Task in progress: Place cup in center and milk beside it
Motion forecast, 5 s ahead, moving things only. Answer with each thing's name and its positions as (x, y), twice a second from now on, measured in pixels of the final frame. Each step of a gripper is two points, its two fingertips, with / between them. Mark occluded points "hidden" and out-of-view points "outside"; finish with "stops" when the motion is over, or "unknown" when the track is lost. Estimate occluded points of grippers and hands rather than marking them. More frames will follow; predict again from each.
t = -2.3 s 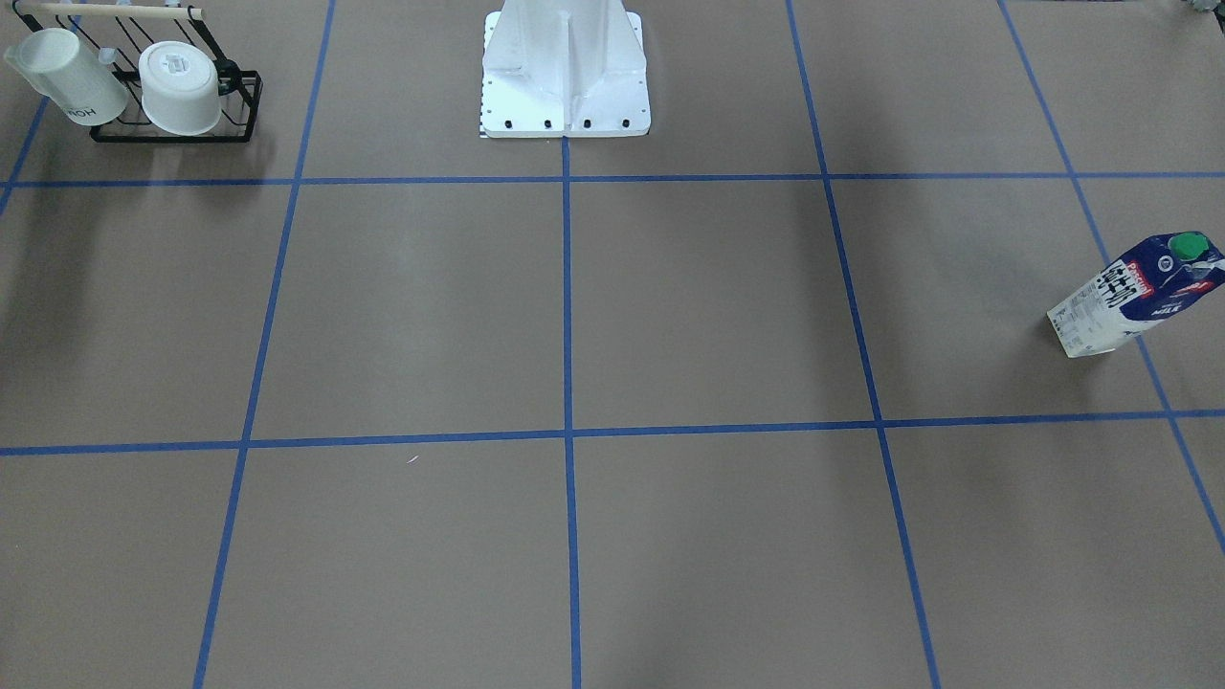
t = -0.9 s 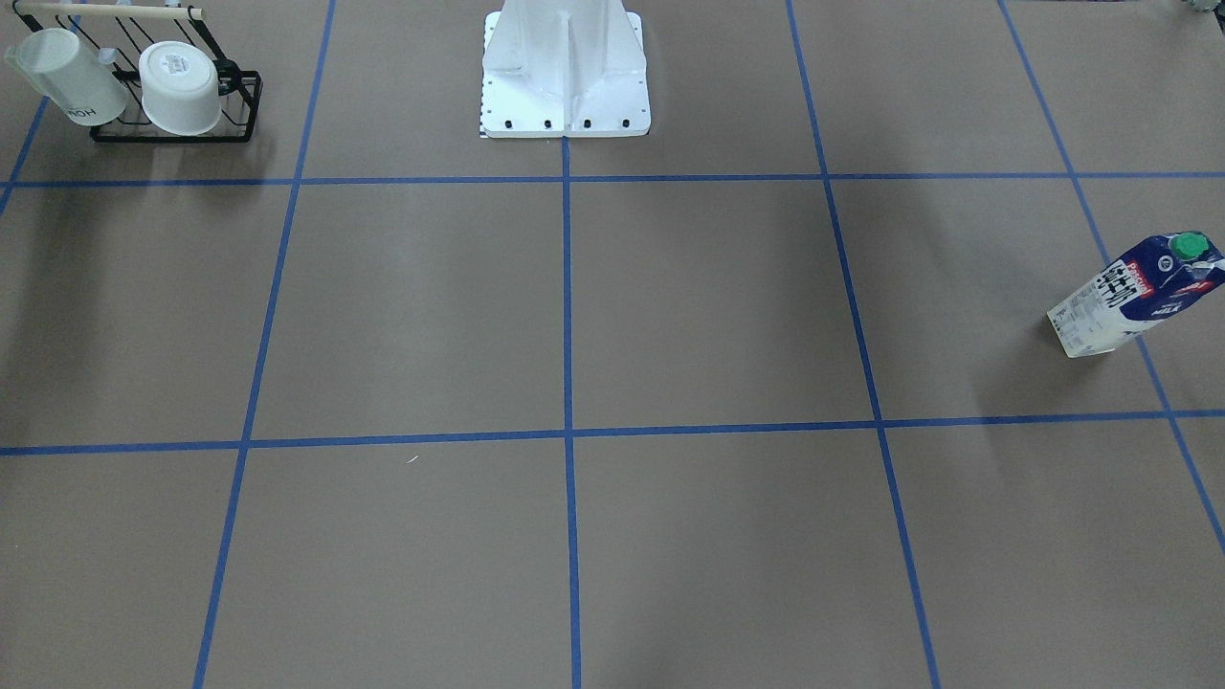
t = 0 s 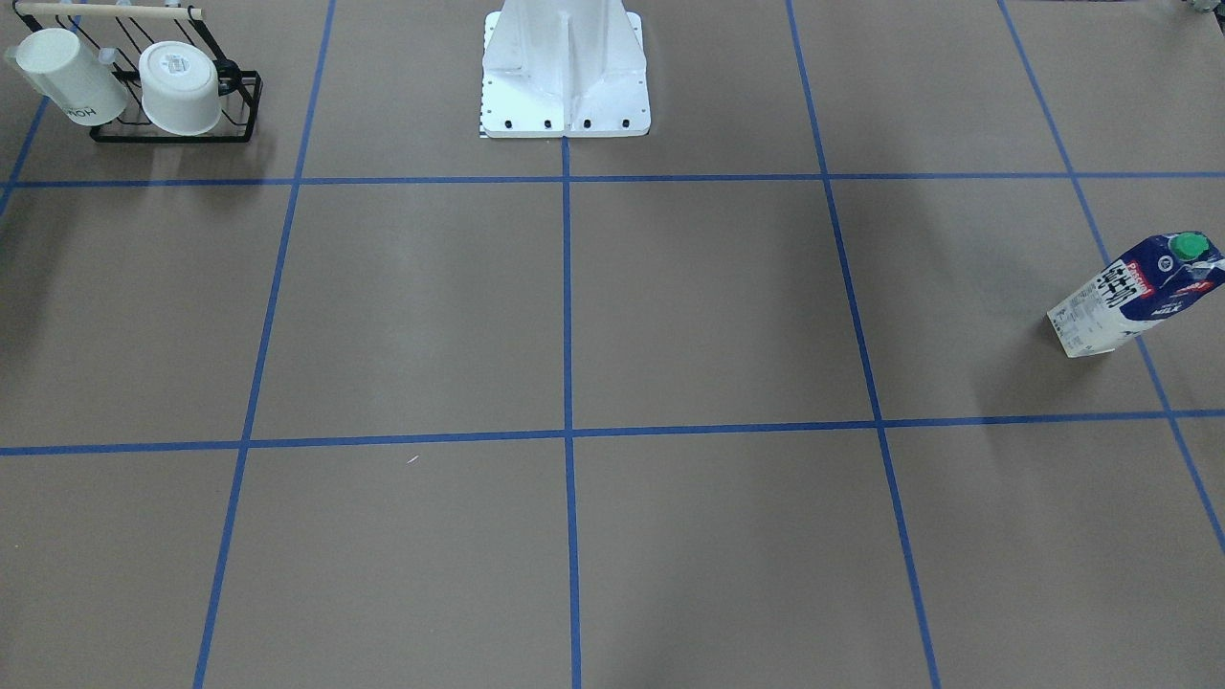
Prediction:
white cup with dark interior: hidden hidden hidden hidden hidden hidden (344, 376) (436, 339) (529, 302) (562, 290) (565, 292)
robot's right gripper: outside outside outside outside outside (90, 391)/(85, 392) (405, 340)/(402, 341) (559, 289)/(555, 289) (586, 272)/(583, 272) (596, 281)/(583, 281) (631, 282)/(564, 285)

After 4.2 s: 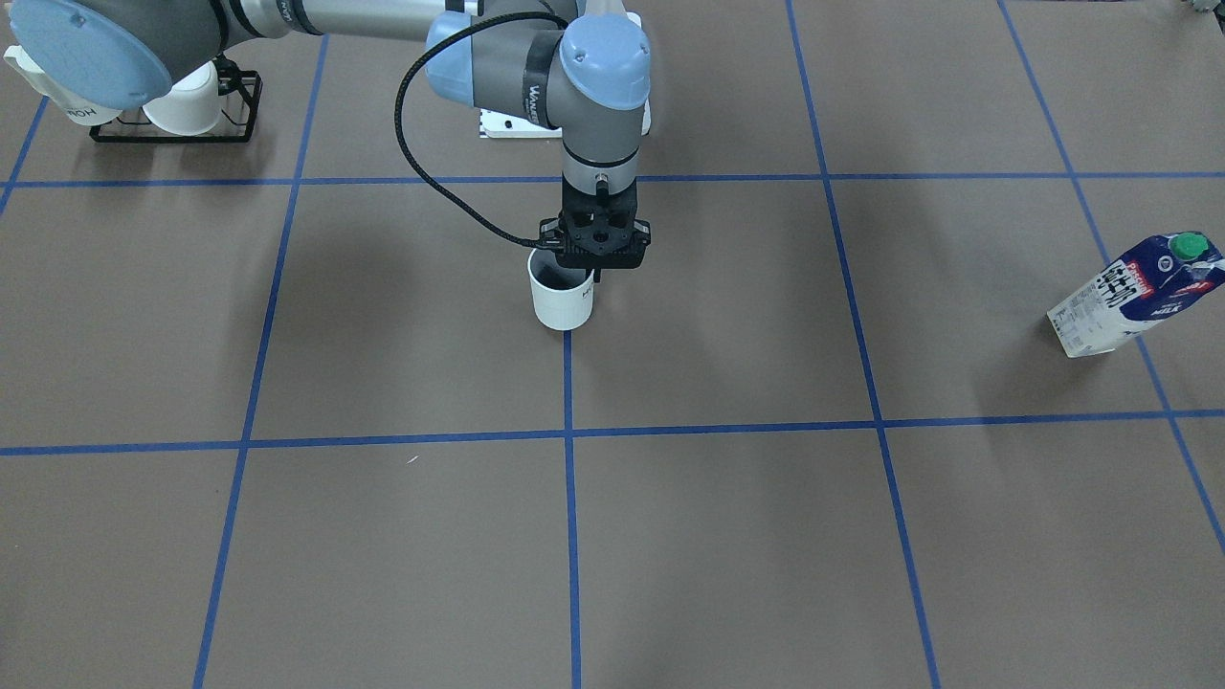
robot's left gripper: outside outside outside outside outside outside outside/(1217, 232) outside/(1161, 256) (1206, 269)/(1143, 270) (1193, 274)/(1132, 275) (1176, 279)/(1136, 279)
robot's right gripper: (588, 277)/(585, 277) (611, 280)/(579, 281) (609, 303)/(529, 308) (321, 420)/(219, 441) outside outside outside stops

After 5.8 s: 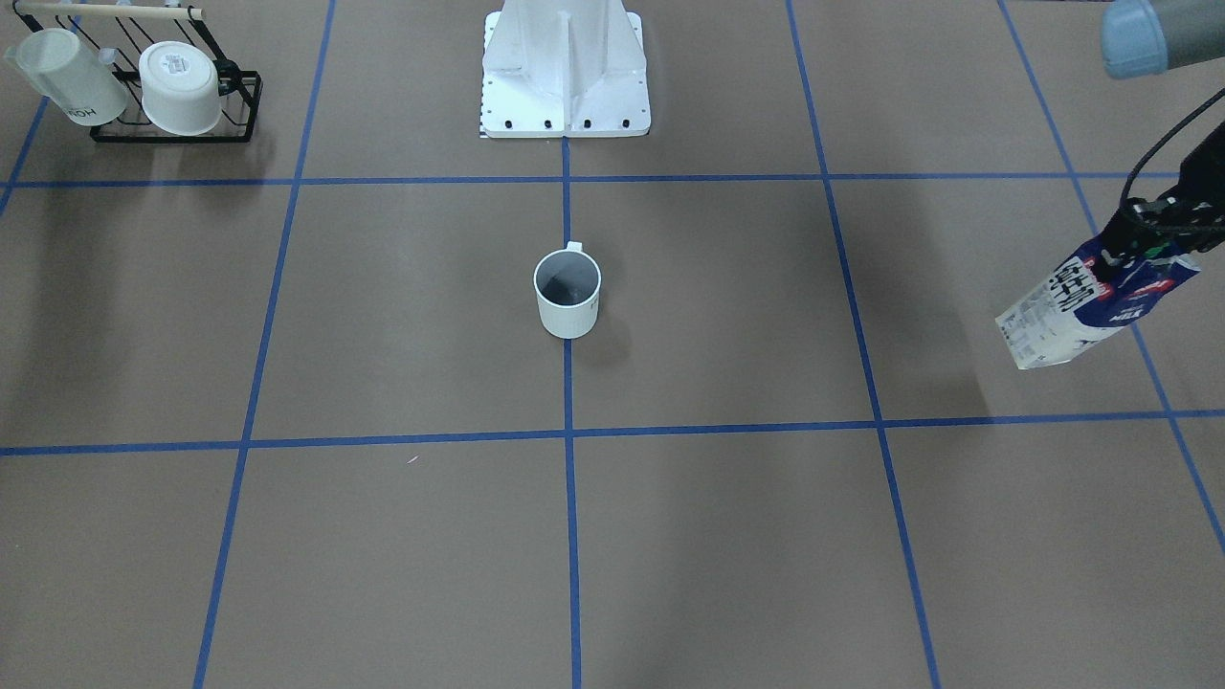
blue and white milk carton: (1093, 302) (881, 313) (733, 286) (671, 280) (639, 278) stops
robot's left gripper: (1133, 278)/(1094, 281) (910, 288)/(871, 295) (750, 255)/(710, 262) (673, 254)/(632, 259) (663, 260)/(623, 265) (683, 239)/(607, 244) (777, 257)/(700, 260) (1013, 291)/(930, 286) outside/(1209, 259) outside outside

